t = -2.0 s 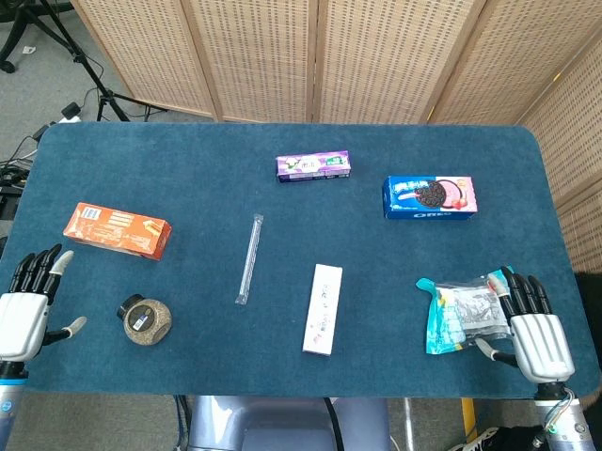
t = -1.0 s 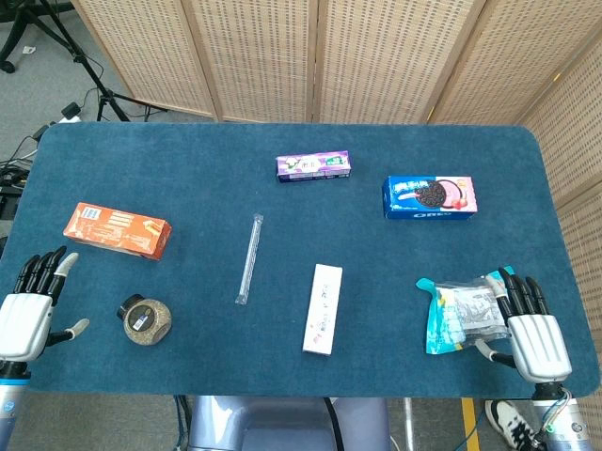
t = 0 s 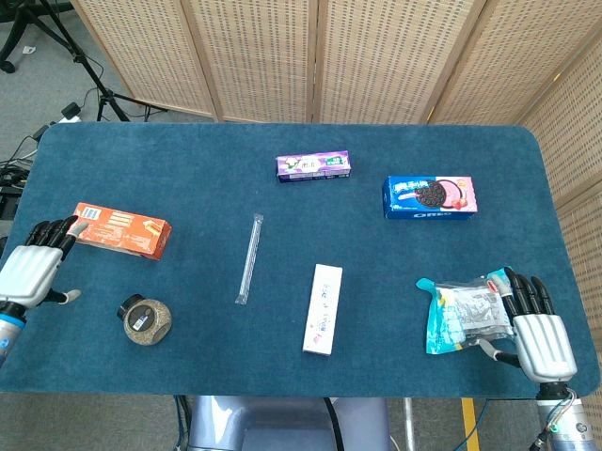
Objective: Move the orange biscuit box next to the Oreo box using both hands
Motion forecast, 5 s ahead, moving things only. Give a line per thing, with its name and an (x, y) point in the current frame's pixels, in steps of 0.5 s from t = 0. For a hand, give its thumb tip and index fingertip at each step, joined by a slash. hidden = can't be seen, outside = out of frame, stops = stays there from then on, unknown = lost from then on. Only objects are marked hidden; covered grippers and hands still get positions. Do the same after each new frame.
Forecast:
orange biscuit box: (118, 231) (118, 231) (118, 231) (118, 231) (118, 231) (118, 232) (119, 232) (124, 229) (147, 222) (190, 222) (230, 234)
left robot hand: (79, 292)/(87, 225) (73, 279)/(92, 217) (84, 263)/(104, 203) (97, 255)/(115, 197) (103, 258)/(121, 202) (103, 259)/(120, 207) (106, 251)/(120, 208) (111, 246)/(124, 205) (132, 239)/(146, 196) (172, 240)/(188, 195) (212, 252)/(227, 207)

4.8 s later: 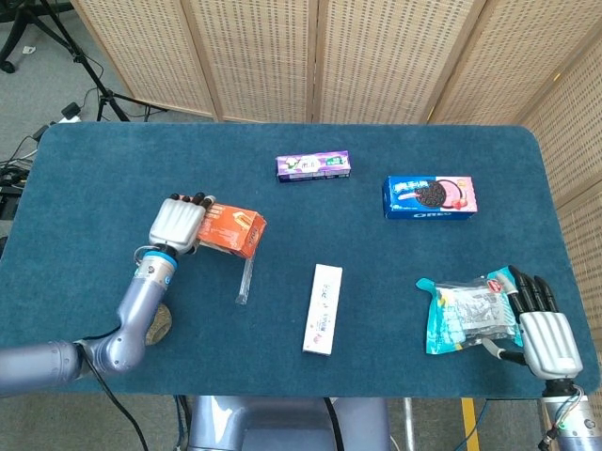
orange biscuit box: (215, 226) (252, 246) (264, 258) (260, 259) stops
left robot hand: (197, 244)/(213, 199) (235, 264)/(249, 219) (245, 274)/(254, 228) (239, 260)/(243, 210) (208, 247)/(201, 191) (129, 251)/(109, 189) (64, 312)/(53, 254) (69, 327)/(63, 270) (72, 333)/(68, 276) (77, 335)/(73, 277) (82, 337)/(79, 280)
right robot hand: (483, 340)/(498, 274) (487, 338)/(503, 272) (486, 338)/(503, 272) (487, 338)/(504, 272) (486, 339)/(502, 273) (483, 339)/(499, 273) (483, 339)/(499, 273) (448, 328)/(447, 261) (396, 317)/(381, 250) (342, 306)/(328, 247) (328, 293)/(328, 242)

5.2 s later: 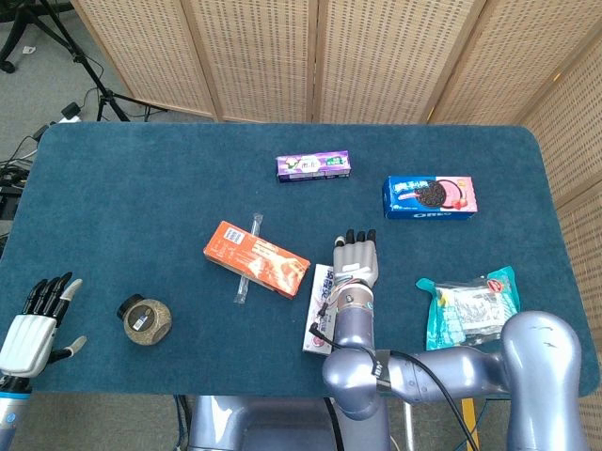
orange biscuit box: (257, 259) (257, 259) (257, 259) (257, 259) (256, 257) (256, 251) (258, 245) (258, 245) (261, 247) (265, 240) (277, 228)
clear wrapped straw: (248, 258) (248, 258) (248, 258) (248, 258) (248, 258) (249, 255) (249, 252) (249, 252) (250, 253) (253, 248) (255, 246)
left robot hand: (85, 338)/(81, 281) (87, 338)/(84, 281) (89, 342)/(87, 285) (89, 342)/(87, 285) (92, 345)/(90, 287) (94, 347)/(92, 288) (96, 349)/(95, 290) (100, 351)/(101, 294) stops
right robot hand: (331, 287)/(339, 239) (318, 285)/(325, 241) (284, 291)/(290, 246) (266, 291)/(272, 250) (253, 282)/(256, 245) (254, 273)/(257, 236) (261, 266)/(264, 219) (265, 270)/(269, 225) (273, 273)/(276, 230) (277, 267)/(279, 223) (281, 257)/(284, 208)

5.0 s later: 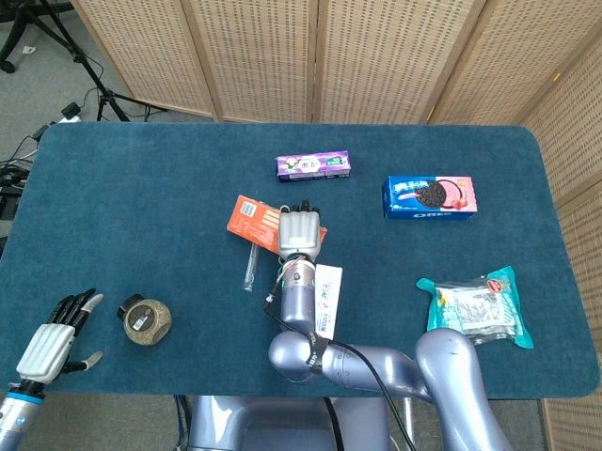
orange biscuit box: (277, 228) (293, 216) (333, 200) (354, 208) (370, 223) (398, 235) (424, 239) (432, 245) (442, 249) stops
right robot hand: (281, 257)/(284, 208) (295, 243)/(300, 190) (336, 228)/(342, 173) (360, 238)/(368, 182) (381, 251)/(386, 195) (412, 260)/(416, 207) (436, 262)/(440, 210) (440, 265)/(442, 212) (439, 261)/(435, 200) (436, 266)/(430, 202) (434, 287)/(427, 220)

